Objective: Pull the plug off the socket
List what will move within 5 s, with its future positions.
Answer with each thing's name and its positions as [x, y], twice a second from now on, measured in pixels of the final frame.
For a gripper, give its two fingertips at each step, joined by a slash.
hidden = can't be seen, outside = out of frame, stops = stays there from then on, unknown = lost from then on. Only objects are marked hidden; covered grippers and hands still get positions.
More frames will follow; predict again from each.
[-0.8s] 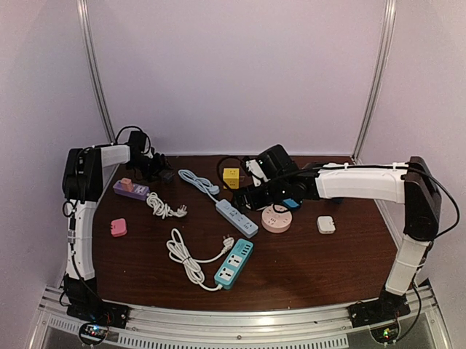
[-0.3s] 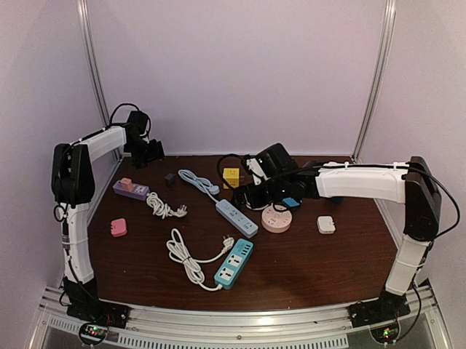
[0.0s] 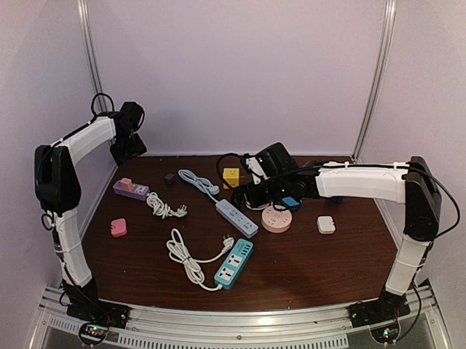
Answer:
purple power strip: [131, 190] [131, 190] [131, 191] [130, 199] [143, 208] [160, 210] [175, 213] [188, 215] [193, 216] stops
small peach plug: [127, 184] [127, 184] [126, 185] [125, 193] [138, 201] [154, 205] [170, 208] [183, 211] [188, 208] [186, 207] [176, 205]
teal power strip: [234, 263] [234, 263] [234, 263] [234, 263] [234, 263] [236, 264] [239, 266] [244, 269] stops
robot's left gripper: [123, 163]/[138, 154] [118, 181]/[130, 172] [122, 188]/[132, 180] [121, 189]/[127, 186] [135, 201]/[143, 199] [163, 207]/[171, 204] [169, 207]/[177, 205] [179, 210]/[187, 208] [183, 210]/[191, 208] [185, 203]/[194, 202] [167, 202]/[175, 200]
robot's right gripper: [232, 201]/[257, 192] [238, 205]/[263, 196] [239, 205]/[264, 196] [229, 206]/[254, 197] [212, 203]/[237, 195] [196, 205]/[206, 205] [189, 212]/[190, 212] [190, 217]/[190, 217] [194, 221]/[194, 221] [194, 219]/[194, 219] [194, 217]/[194, 217]

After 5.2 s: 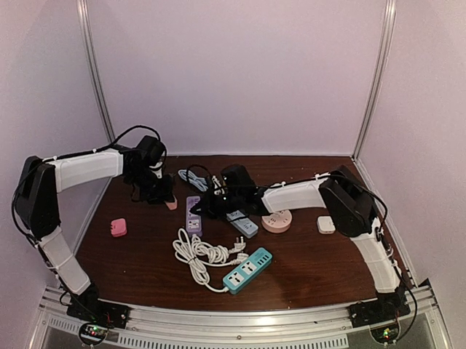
robot's left gripper: [165, 202]/[173, 200] [167, 196]/[172, 193] [171, 203]/[177, 199] [169, 205]/[177, 199] [158, 200]/[175, 192] [150, 176]/[174, 173] [120, 175]/[147, 178] [104, 184]/[130, 185] [106, 192]/[131, 195] [110, 189]/[134, 194] [109, 189]/[134, 193]
robot's right gripper: [193, 210]/[193, 210] [222, 174]/[223, 174] [264, 172]/[266, 173] [267, 173]/[270, 174] [265, 168]/[283, 172] [284, 169]/[308, 172] [325, 172]/[352, 172] [347, 182]/[373, 184] [358, 187]/[382, 191] [351, 187]/[375, 188] [351, 186]/[376, 187]

